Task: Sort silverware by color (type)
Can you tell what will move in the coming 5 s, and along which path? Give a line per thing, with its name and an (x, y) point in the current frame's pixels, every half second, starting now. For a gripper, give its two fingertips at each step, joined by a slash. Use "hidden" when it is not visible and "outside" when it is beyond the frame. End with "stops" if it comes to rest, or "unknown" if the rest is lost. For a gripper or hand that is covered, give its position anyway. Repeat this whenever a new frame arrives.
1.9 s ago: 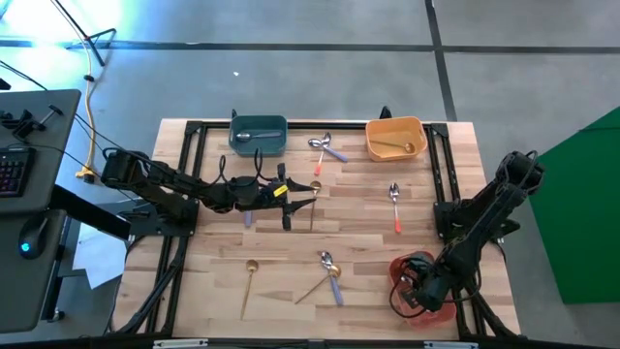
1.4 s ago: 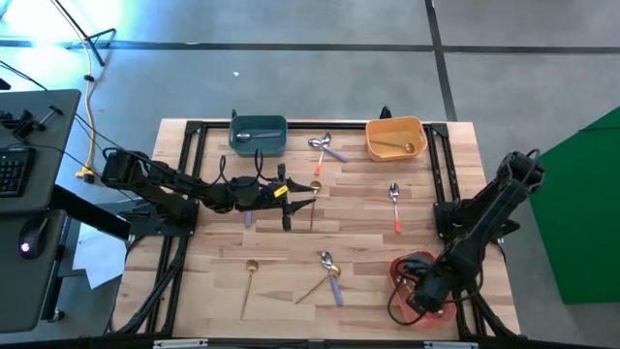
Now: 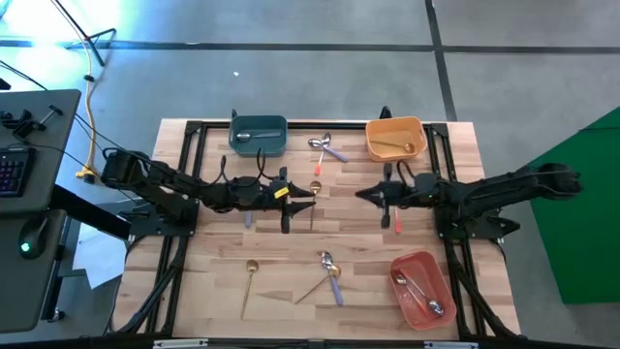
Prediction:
gold spoon: (319, 284) (319, 284) (319, 284) (319, 284) (319, 284) (319, 284) (319, 284) (318, 283) (319, 274) (336, 232) (347, 186)
purple-handled spoon: (332, 278) (332, 278) (332, 278) (332, 278) (332, 278) (332, 278) (332, 278) (329, 279) (317, 283) stops
robot's left gripper: (316, 196)/(316, 202) (318, 201)/(318, 201) (307, 192)/(307, 192) (314, 203)/(317, 209) (316, 254)/(317, 263) (321, 267)/(323, 276) (320, 275)/(322, 284) (311, 280)/(311, 281) (315, 266)/(315, 266) (336, 231)/(336, 231) (348, 186)/(348, 186)
robot's right gripper: (355, 193)/(355, 193) (357, 184)/(357, 184) (366, 176)/(366, 176) (366, 178)/(366, 178) (367, 178)/(367, 178) (365, 181)/(365, 181) (365, 185)/(365, 185) stops

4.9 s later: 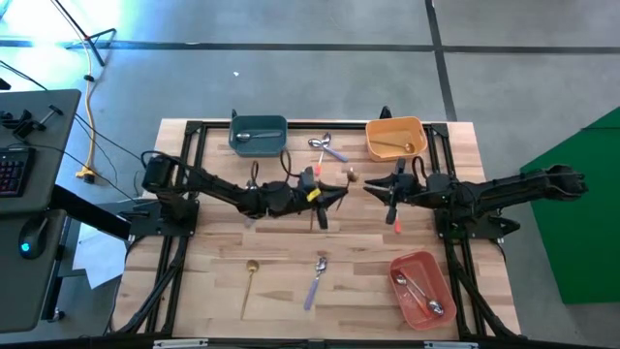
gold spoon: (347, 188) (348, 174) (348, 174) (361, 162) (377, 147) (389, 137) (392, 136) hidden hidden hidden hidden
robot's left gripper: (348, 189)/(348, 189) (349, 174)/(349, 174) (350, 172)/(350, 172) (346, 178)/(348, 185) (330, 177)/(333, 185) (306, 151)/(309, 155) (295, 149)/(296, 153) (285, 150)/(287, 153) stops
robot's right gripper: (364, 186)/(365, 182) (353, 190)/(355, 179) (340, 183)/(340, 181) (347, 177)/(347, 177) (385, 146)/(385, 146) (401, 144)/(401, 144) (404, 140)/(404, 140) (410, 142)/(410, 142) (412, 140)/(412, 140) (410, 141)/(411, 140) (405, 142)/(408, 138)

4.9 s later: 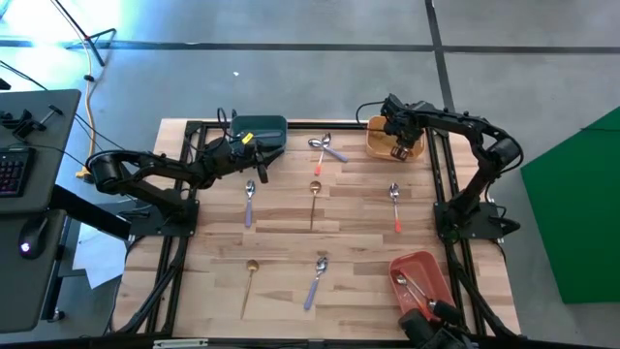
purple-handled spoon: (327, 149) (327, 149) (327, 149) (327, 149) (326, 149) (326, 149) (327, 149) (329, 150) (331, 151) (322, 146) (311, 138)
robot's left gripper: (282, 146)/(283, 149) (284, 155)/(285, 158) (284, 160)/(285, 160) (275, 166)/(275, 166) stops
robot's right gripper: (407, 142)/(409, 139) (395, 135)/(396, 134) (341, 145)/(342, 144) (335, 156)/(339, 150) (336, 160)/(338, 157) (335, 160)/(340, 154) (339, 158)/(341, 156) (338, 156)/(338, 156) (338, 157)/(340, 155) (334, 161)/(338, 155) (335, 159)/(336, 158)

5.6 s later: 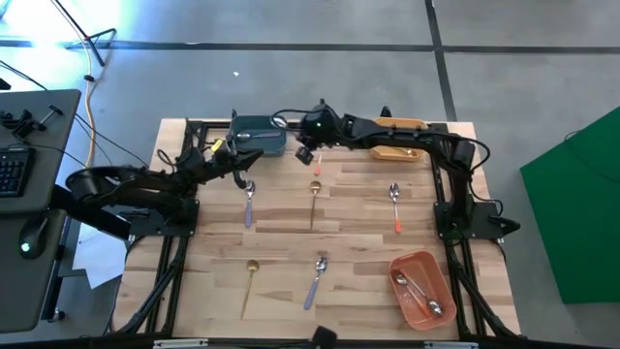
purple-handled spoon: (297, 130) (264, 124) (259, 129) (260, 140) stops
robot's left gripper: (264, 150)/(264, 150) (263, 150)/(263, 150) (263, 151)/(263, 151) (263, 151)/(263, 151) (264, 153)/(264, 153) (264, 153)/(264, 153) (271, 167)/(271, 167) (282, 177)/(282, 177) (295, 188)/(297, 191) (309, 197)/(315, 204) (309, 192)/(316, 198)
robot's right gripper: (299, 137)/(300, 135) (270, 130)/(271, 128) (268, 135)/(269, 133) (269, 137)/(271, 134) (271, 129)/(272, 128) (268, 130)/(268, 130) (300, 144)/(300, 144) (341, 159)/(341, 159) stops

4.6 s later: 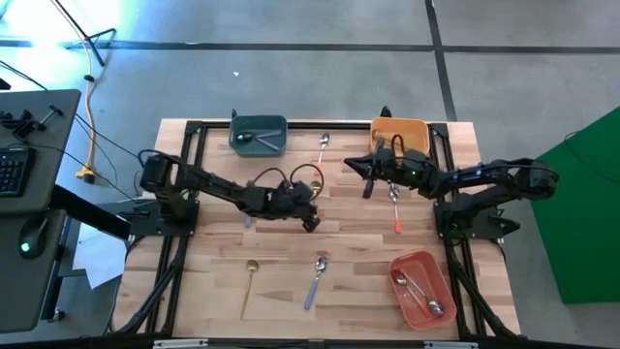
gold spoon: (314, 204) (314, 204) (314, 202) (323, 173) (331, 150) (332, 150) (333, 149) (365, 140) (387, 136) hidden (398, 144)
robot's left gripper: (311, 197)/(317, 205) (310, 193)/(316, 198) (311, 198)/(311, 198) (324, 182)/(324, 182) (333, 146)/(333, 146) (337, 146)/(337, 146) (336, 144)/(336, 144) (335, 156)/(338, 161) (338, 174)/(340, 178) (334, 177)/(336, 181) (332, 181)/(333, 184)
robot's right gripper: (344, 160)/(344, 160) (347, 154)/(347, 154) (350, 151)/(350, 151) (348, 158)/(349, 155) (346, 162)/(349, 153) (330, 158)/(333, 151) (329, 150)/(329, 149) (357, 135)/(357, 135) (395, 134)/(395, 133) (403, 140)/(403, 139) (401, 142)/(403, 138)

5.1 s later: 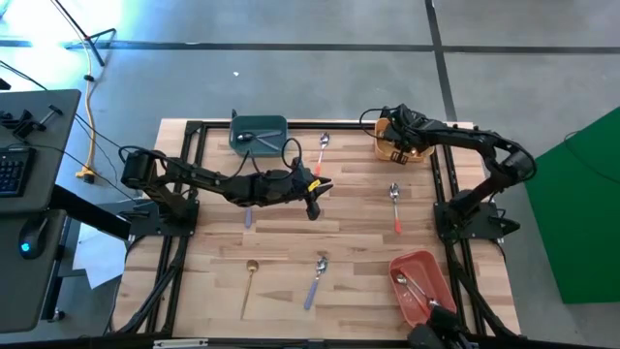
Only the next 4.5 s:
robot's left gripper: (332, 180)/(333, 184) (321, 189)/(321, 190) (310, 198)/(310, 198) (310, 207)/(310, 207) stops
robot's right gripper: (401, 141)/(403, 136) (395, 147)/(396, 145) (393, 187)/(397, 184) (394, 204)/(400, 201) (397, 202)/(399, 202) (387, 198)/(387, 198) (395, 245)/(395, 245) (418, 279)/(418, 279) (416, 276)/(416, 276) (414, 275)/(414, 275)

